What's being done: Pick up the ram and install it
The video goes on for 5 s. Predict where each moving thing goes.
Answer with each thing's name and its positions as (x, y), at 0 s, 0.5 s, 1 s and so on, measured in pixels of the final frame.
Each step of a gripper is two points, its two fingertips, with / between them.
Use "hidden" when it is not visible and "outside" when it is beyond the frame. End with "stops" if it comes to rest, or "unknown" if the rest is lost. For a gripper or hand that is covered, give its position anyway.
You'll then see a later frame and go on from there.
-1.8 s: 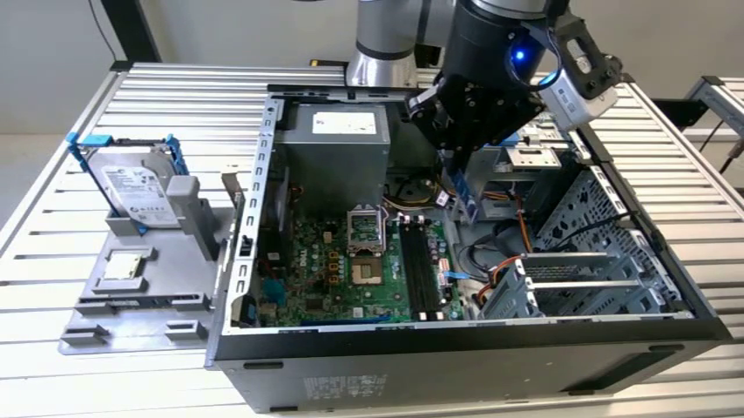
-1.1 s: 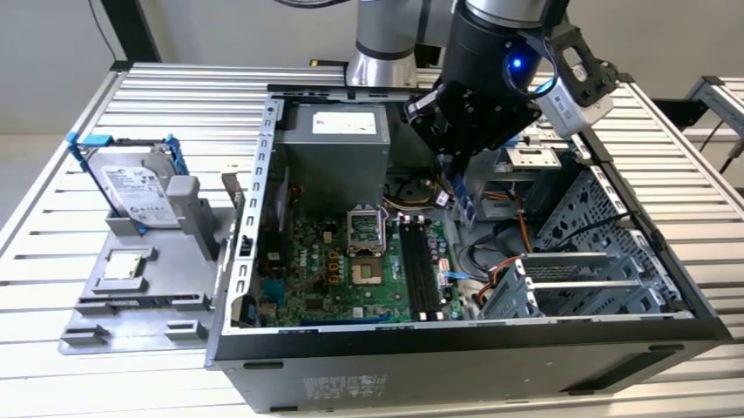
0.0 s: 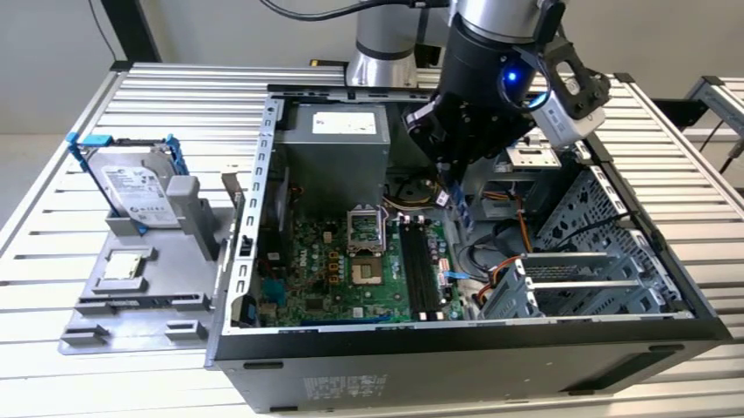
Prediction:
blue RAM stick: (458, 202) (457, 206) (455, 210) (452, 215) (447, 221) (443, 226) (441, 227) (441, 228) (440, 228) (441, 232) (440, 239)
gripper: (448, 180)/(448, 180) (447, 187)/(447, 187) (446, 191)/(446, 191) (444, 196)/(444, 196) (438, 202)/(438, 202) (434, 206)/(434, 206) (433, 207)/(433, 207) (433, 207)/(433, 207) (433, 209)/(433, 209) (435, 215)/(435, 215) (434, 223)/(434, 223)

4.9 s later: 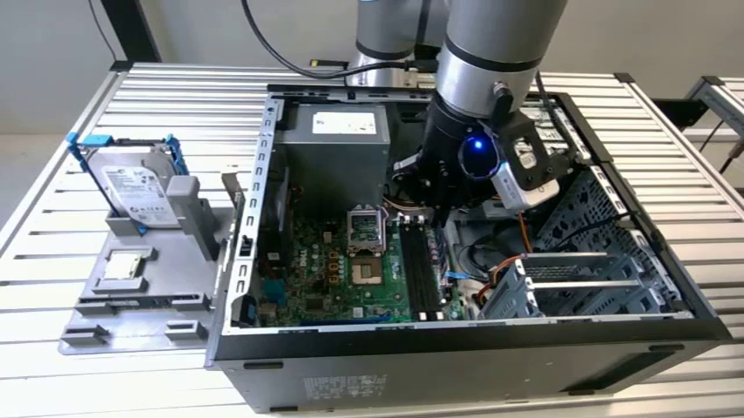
blue RAM stick: (441, 238) (438, 242) (437, 246) (436, 249) (435, 253) (434, 256) stops
gripper: (434, 222)/(434, 222) (433, 228)/(433, 228) (433, 233)/(433, 233) (431, 237)/(431, 237) (430, 241)/(430, 241) (430, 245)/(430, 245) stops

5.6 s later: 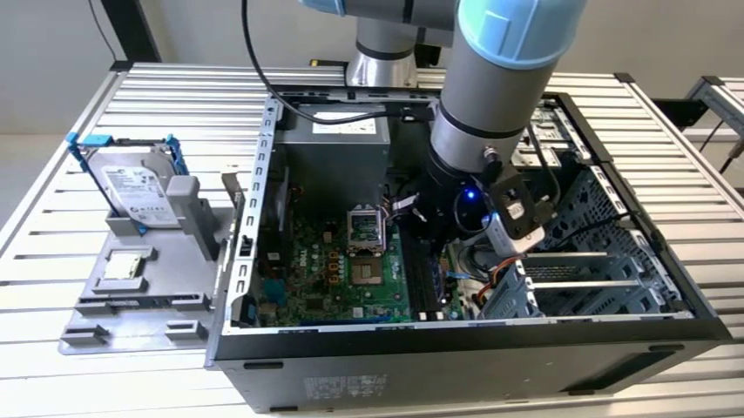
gripper: (431, 250)/(431, 250) (431, 251)/(431, 251) (431, 251)/(431, 251) (431, 252)/(431, 252) (431, 252)/(431, 252) (431, 253)/(431, 253) (430, 254)/(430, 254) (430, 254)/(430, 254) (429, 256)/(429, 256) (429, 256)/(429, 256) (463, 250)/(399, 252)

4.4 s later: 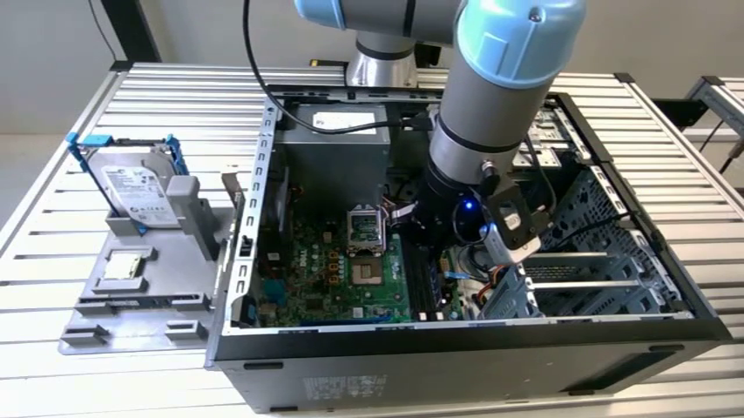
gripper: (429, 256)/(429, 256) (443, 254)/(417, 254) (464, 249)/(399, 249) (468, 239)/(401, 240) (433, 244)/(433, 244) stops

